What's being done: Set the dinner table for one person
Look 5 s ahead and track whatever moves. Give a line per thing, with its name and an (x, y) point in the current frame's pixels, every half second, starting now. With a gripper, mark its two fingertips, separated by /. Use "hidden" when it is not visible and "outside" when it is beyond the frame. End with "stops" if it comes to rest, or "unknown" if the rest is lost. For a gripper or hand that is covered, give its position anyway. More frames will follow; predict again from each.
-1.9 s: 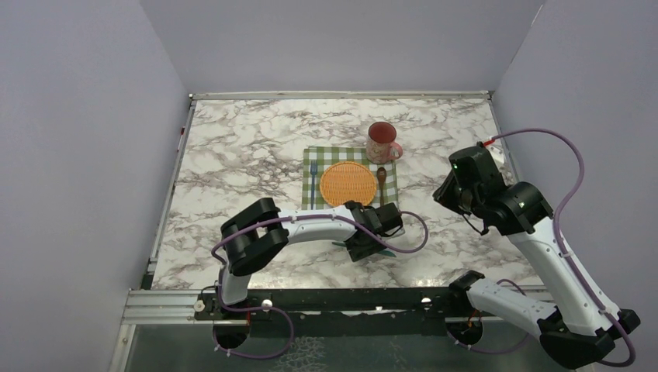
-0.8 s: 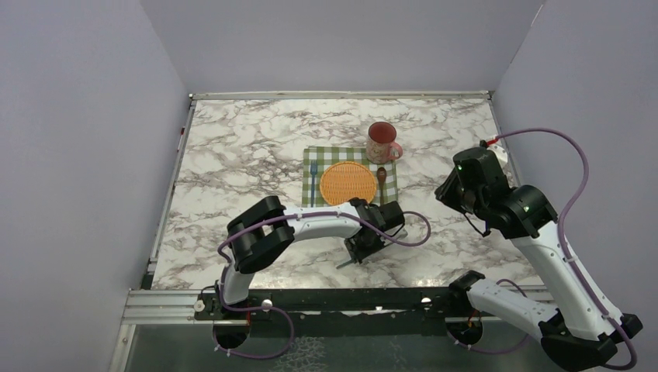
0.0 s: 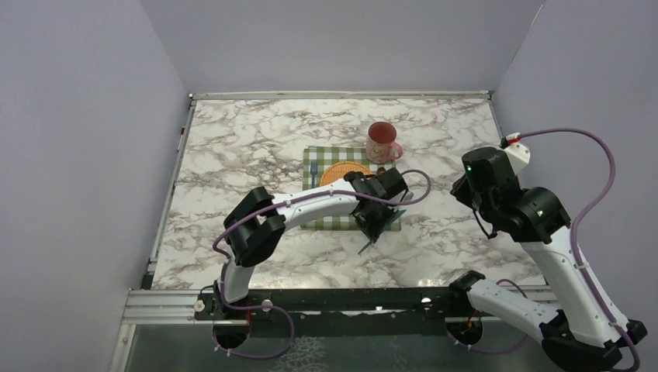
teal knife: (382, 232) (392, 196) stops
robot's left gripper: (374, 240)/(375, 240) (387, 206)/(388, 206) (388, 206)/(388, 206) (390, 207)/(391, 207) (393, 205)/(393, 205) (391, 204)/(392, 204) (389, 203)/(390, 203) (384, 203)/(393, 201) (386, 199)/(395, 198) (379, 190)/(384, 189) (345, 171)/(345, 171)
robot's right gripper: (458, 183)/(465, 187) (464, 177)/(471, 182) (461, 177)/(468, 180) (463, 178)/(469, 182) (463, 177)/(470, 181) (462, 176)/(469, 179) (461, 176)/(468, 179) (459, 175)/(467, 179) (457, 174)/(464, 177) (450, 173)/(457, 176) (420, 190)/(427, 191)

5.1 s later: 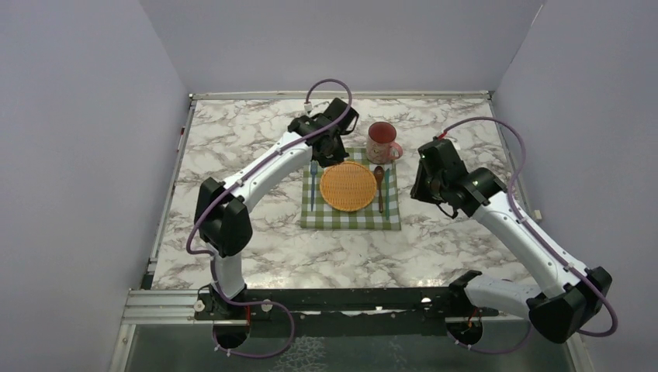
robot's left gripper: (337, 163)/(337, 162) (301, 152)/(301, 152) (296, 156)/(297, 156) (291, 155)/(291, 154) stops
robot's right gripper: (414, 191)/(421, 193) (396, 205)/(402, 205) (387, 210)/(392, 210) (384, 200)/(389, 200) (386, 200)/(391, 200) (386, 203)/(390, 203) (387, 204)/(390, 204) (388, 203)/(392, 203) (391, 199)/(396, 199) (398, 170)/(404, 171) (396, 152)/(406, 152)

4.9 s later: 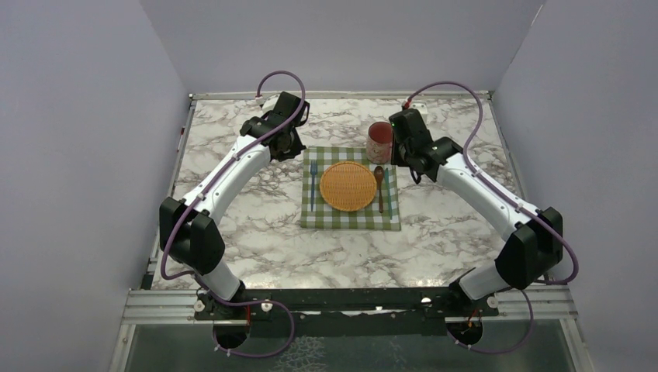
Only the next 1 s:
robot's left gripper: (292, 152)/(292, 152) (277, 142)/(301, 136) (266, 128)/(299, 124)
robot's right gripper: (397, 155)/(407, 155) (383, 128)/(412, 129) (385, 134)/(418, 137)

